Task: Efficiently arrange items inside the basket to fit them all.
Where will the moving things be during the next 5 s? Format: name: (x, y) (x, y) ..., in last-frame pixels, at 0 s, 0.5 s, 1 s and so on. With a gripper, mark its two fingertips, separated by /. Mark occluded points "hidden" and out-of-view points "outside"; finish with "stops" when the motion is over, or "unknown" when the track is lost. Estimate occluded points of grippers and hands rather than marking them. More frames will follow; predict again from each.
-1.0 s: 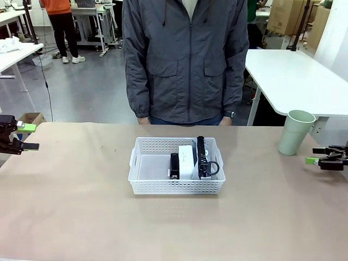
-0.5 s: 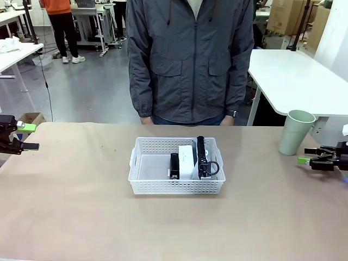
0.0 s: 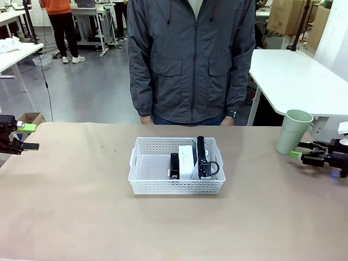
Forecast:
light green plastic cup: (294, 132) (288, 131) (285, 131) (285, 131) (285, 130) (288, 125) (282, 123) (251, 121) (220, 118) (193, 122) (172, 138)
robot's right gripper: (297, 144)/(291, 152) (290, 138)/(282, 145) (283, 133)/(274, 139) (281, 127)/(275, 130) (281, 127)/(276, 130) (285, 117)/(286, 124) (280, 118)/(286, 124) (279, 119)/(283, 126) (227, 101)/(223, 111) (187, 125)/(166, 136) (175, 134)/(151, 145)

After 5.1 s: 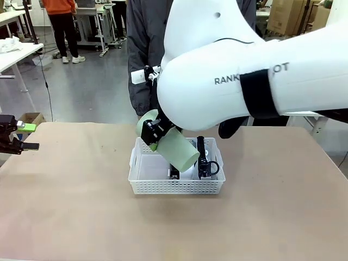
light green plastic cup: (167, 141) (156, 144) (144, 148) (143, 153) (147, 159) (150, 162) (152, 162) (154, 162) (152, 163) stops
robot's right gripper: (176, 135)/(152, 147) (173, 145)/(147, 152) (157, 149)/(131, 146) (158, 149)/(134, 147) (161, 154)/(138, 154) (164, 160)/(141, 160) (166, 162)/(142, 162) (170, 148)/(144, 147) (200, 143)/(172, 138) (243, 142)/(237, 128) (279, 181)/(286, 166)

